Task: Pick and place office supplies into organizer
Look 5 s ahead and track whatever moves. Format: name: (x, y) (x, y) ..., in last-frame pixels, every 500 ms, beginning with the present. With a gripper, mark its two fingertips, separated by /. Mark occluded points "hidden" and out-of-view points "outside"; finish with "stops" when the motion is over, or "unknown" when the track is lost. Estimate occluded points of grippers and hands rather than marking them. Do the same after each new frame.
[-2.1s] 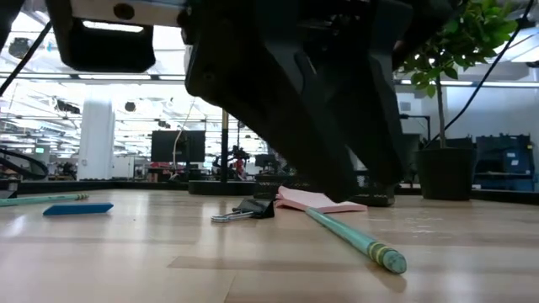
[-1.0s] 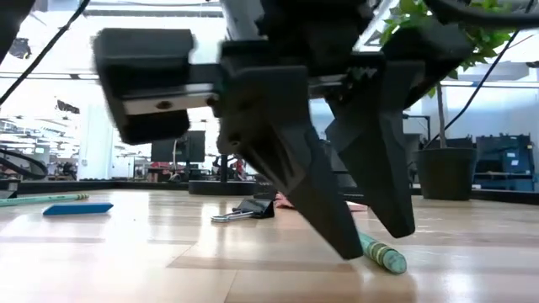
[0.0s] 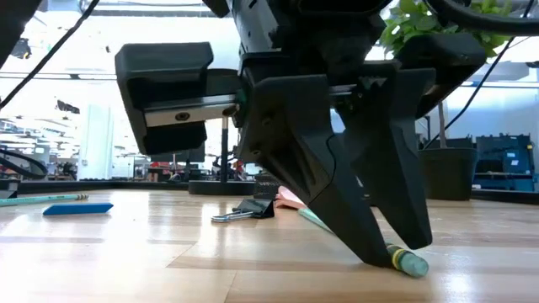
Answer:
green pencil: (360, 241) (368, 241) (371, 241) (371, 242) (372, 227) (366, 226) stops
black binder clip: (247, 210) (247, 210) (247, 210) (247, 210) (209, 210) stops
robot's left gripper: (417, 277)/(375, 294) (442, 267)/(409, 282) (461, 269)/(429, 285) (454, 272)/(435, 282) (480, 237)/(480, 237) (452, 167)/(451, 167) (461, 211)/(433, 237) (432, 226)/(401, 246) (455, 221)/(433, 237) (466, 269)/(448, 288) (436, 284)/(434, 287)
robot's right gripper: outside outside outside outside outside outside/(455, 6) outside/(484, 10) outside/(477, 10) outside/(489, 4) outside outside

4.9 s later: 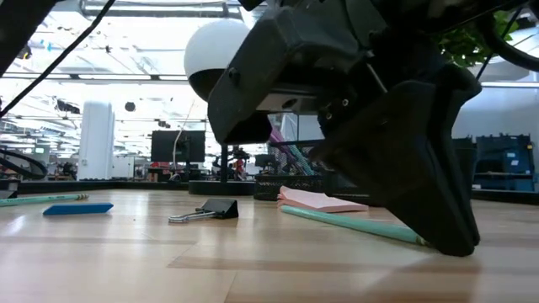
green pencil: (369, 226) (347, 219) (336, 205) (341, 220) stops
robot's left gripper: (450, 282)/(444, 290) (467, 231)/(467, 231) (405, 93)/(405, 93) (374, 36)/(374, 36) (314, 122)/(313, 122) outside outside outside stops
robot's right gripper: outside outside outside outside (413, 111)/(412, 125) (346, 113)/(351, 122) (355, 181)/(362, 183) (346, 232)/(355, 230) (350, 198)/(358, 195) (376, 240)/(383, 238) (392, 263)/(396, 260)

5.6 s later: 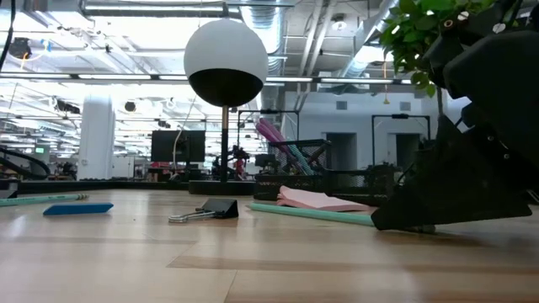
green pencil: (343, 217) (343, 217) (343, 217) (343, 217) (339, 214) (329, 115) (326, 70) (357, 93) (345, 130) (331, 165) (334, 171)
robot's right gripper: (379, 258)/(388, 254) (359, 255)/(374, 249) (359, 265)/(372, 256) (357, 262)/(369, 255) (358, 254)/(360, 253) (308, 141)/(310, 141) (318, 53)/(319, 54) (352, 94)/(353, 94) (343, 110)/(348, 112) (331, 104)/(337, 107) (342, 128)/(345, 127)

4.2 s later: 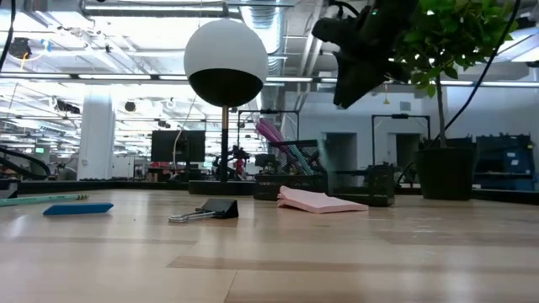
green pencil: (328, 162) (332, 168) (334, 172) (334, 173) (334, 173) (335, 171) (336, 170) (332, 168) (328, 166) stops
robot's right gripper: (335, 108)/(341, 110) (335, 101)/(340, 103) (340, 149)/(344, 147) (353, 162)/(355, 161) (350, 171)/(350, 166) (325, 186)/(330, 179) (326, 193)/(328, 188) (308, 187)/(308, 186) (303, 180)/(303, 180) (301, 176)/(301, 175) (301, 170)/(302, 170)

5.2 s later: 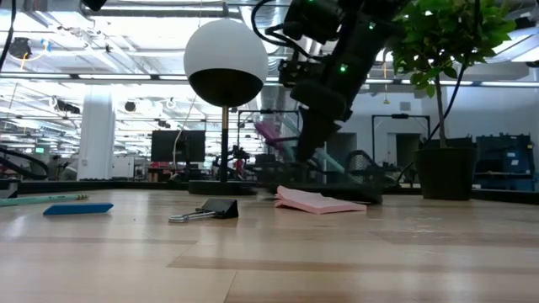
green pencil: (324, 155) (321, 162) (320, 162) (313, 169) (312, 171) (313, 171) (314, 170) (313, 168) (300, 143) (270, 90) (279, 122)
robot's left gripper: outside outside outside outside outside outside outside outside outside outside (128, 4)/(127, 3)
robot's right gripper: (298, 163)/(299, 162) (293, 170)/(294, 170) (293, 169)/(294, 169) (292, 169)/(295, 169) (288, 167)/(292, 167) (267, 154)/(273, 155) (272, 159)/(276, 159) (271, 157)/(272, 157) (256, 120)/(256, 120) (237, 55)/(238, 55) (252, 96)/(253, 96)

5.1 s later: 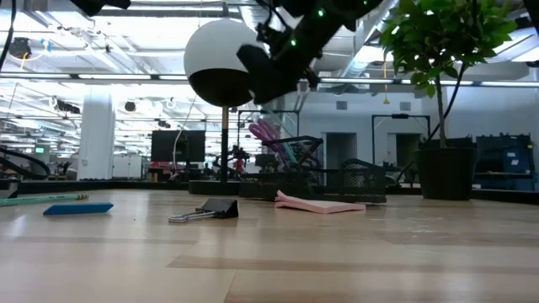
green pencil: (281, 128) (287, 145) (286, 148) (286, 148) (284, 149) (280, 149) (275, 150) (272, 151) stops
black mesh desk organizer: (312, 175) (316, 175) (316, 175) (316, 175) (313, 175) (309, 175) (306, 176) (302, 177) stops
robot's left gripper: (128, 4)/(128, 3) (129, 3)/(128, 3) (129, 3)/(128, 3) (128, 3)/(128, 3) (129, 3)/(129, 3) (129, 3)/(129, 3) (129, 3)/(129, 3) (127, 11)/(127, 11) (122, 34)/(122, 34) (105, 117)/(107, 118) (61, 167)/(73, 180)
robot's right gripper: (256, 105)/(258, 106) (260, 120)/(268, 119) (283, 108)/(284, 108) (333, 162)/(333, 162) (359, 170)/(359, 170) (353, 167)/(353, 167) (326, 169)/(326, 169) (316, 211)/(316, 211) (308, 178)/(308, 178) (278, 53)/(278, 53) (304, 38)/(304, 38)

